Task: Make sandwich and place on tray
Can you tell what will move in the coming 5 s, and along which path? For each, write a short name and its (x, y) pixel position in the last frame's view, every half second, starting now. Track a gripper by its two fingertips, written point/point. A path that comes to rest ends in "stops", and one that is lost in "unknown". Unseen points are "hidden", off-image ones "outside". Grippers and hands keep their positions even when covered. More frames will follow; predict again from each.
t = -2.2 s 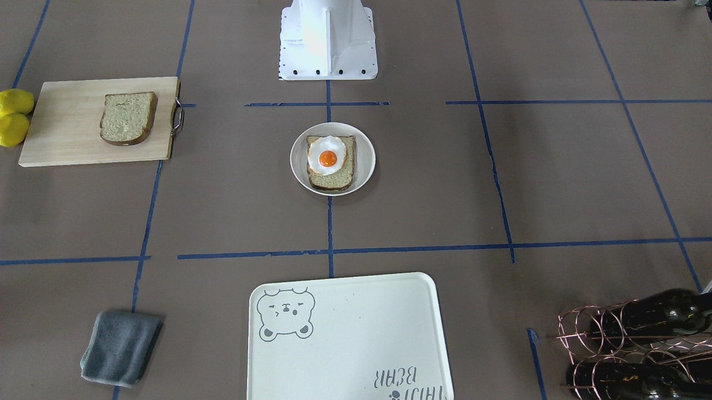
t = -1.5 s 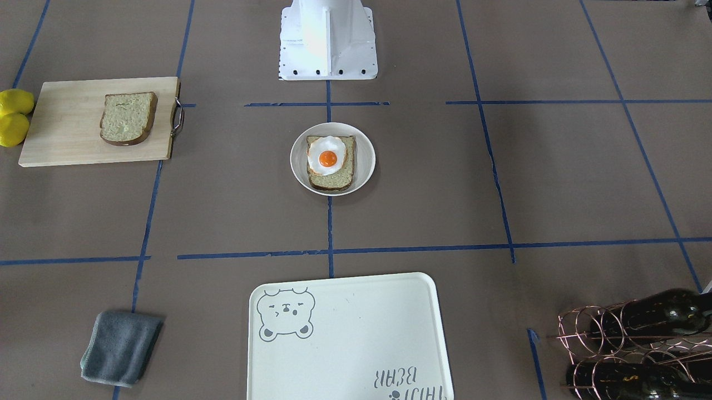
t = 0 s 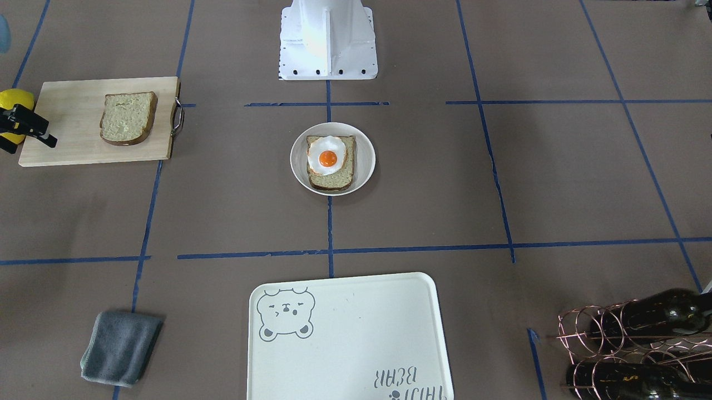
plain bread slice: (128, 118) (128, 118) (128, 118) (128, 118) (128, 118) (129, 117) (138, 111) (204, 126) (265, 141) (291, 146) (317, 151)
robot's right gripper: (52, 145)/(15, 151) (93, 131)/(60, 135) (116, 121)/(86, 126) (121, 117)/(97, 121) (113, 118)/(102, 120) (107, 117)/(105, 117) (113, 109)/(111, 109) (152, 111)/(150, 111) (249, 139)/(248, 140) (304, 150)/(303, 151) (312, 153)/(310, 154)

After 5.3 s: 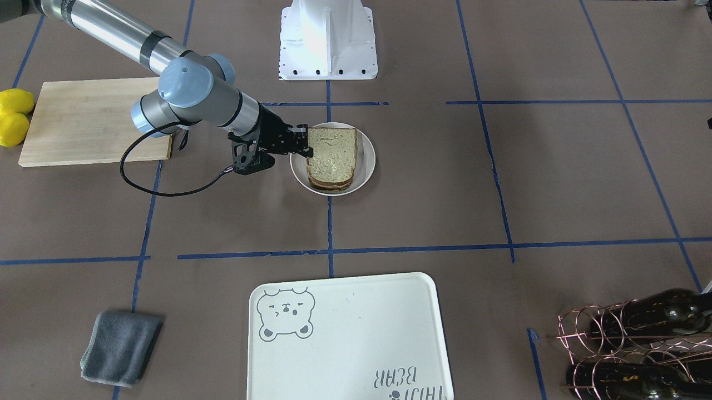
plain bread slice: (333, 154) (333, 154) (333, 154) (333, 154) (333, 154) (333, 154) (333, 154) (331, 155) (330, 156) (328, 157) (323, 168)
round white plate: (333, 159) (333, 159) (333, 159) (333, 159) (333, 159) (333, 159) (333, 159) (332, 159) (331, 160) (329, 160) (322, 170)
bread slice with fried egg: (330, 161) (330, 161) (330, 161) (330, 161) (330, 161) (330, 161) (330, 161) (330, 162) (328, 163) (327, 164) (319, 175)
robot's left gripper: outside/(710, 126) outside/(701, 131) (657, 157)/(618, 145) (518, 153)/(485, 145) (434, 156)/(401, 150) (398, 160)/(371, 156) (386, 160)/(364, 157) (378, 165)/(360, 162) (371, 165)/(367, 164) (367, 163)/(366, 163) (362, 167)/(360, 167)
robot's right gripper: (310, 154)/(308, 154) (316, 151)/(298, 155) (270, 137)/(242, 146) (147, 148)/(122, 150) (73, 149)/(43, 153) (37, 150)/(2, 153) (28, 147)/outside stops

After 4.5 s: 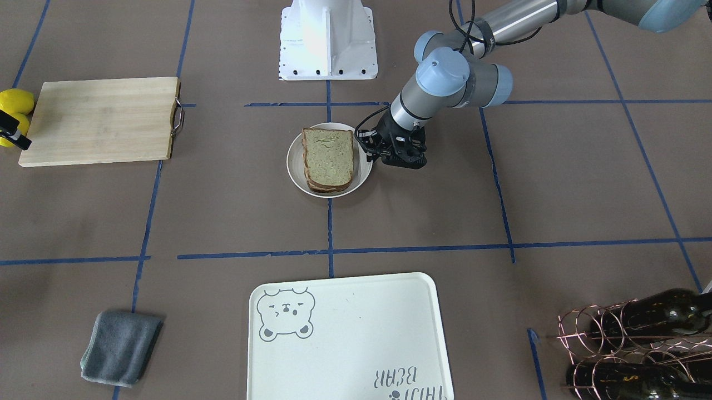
plain bread slice: (328, 157) (323, 168) (323, 227) (326, 280) (333, 309) (337, 328) stops
round white plate: (329, 160) (322, 170) (320, 228) (322, 281) (330, 310) (336, 330) stops
bread slice with fried egg: (327, 163) (319, 175) (316, 232) (317, 285) (326, 313) (332, 332) stops
robot's left gripper: (367, 163)/(366, 163) (361, 167)/(360, 167) (360, 210)/(358, 210) (359, 262)/(358, 263) (363, 291)/(363, 292) (366, 297)/(365, 298) (371, 296)/(362, 303) (402, 283)/(379, 296) (477, 237)/(441, 239) (608, 202)/(567, 192) outside/(677, 150)
robot's right gripper: (27, 146)/outside (27, 144)/outside (27, 144)/outside (27, 144)/outside (27, 144)/outside (25, 144)/outside (20, 143)/outside (19, 143)/outside (9, 143)/outside outside outside

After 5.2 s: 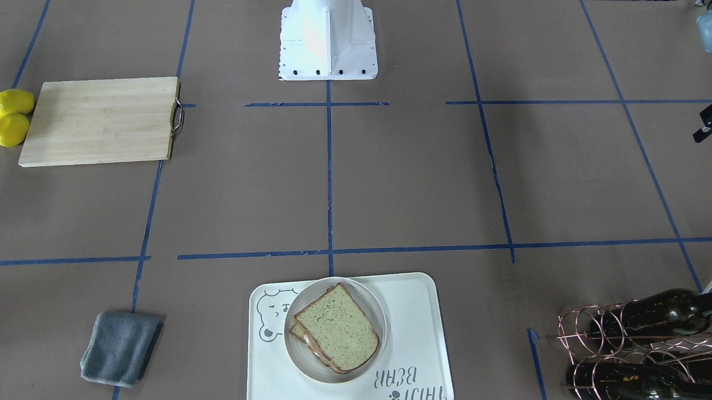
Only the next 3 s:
robot's left gripper: outside/(695, 140) outside outside outside/(710, 115) outside/(706, 115) outside outside

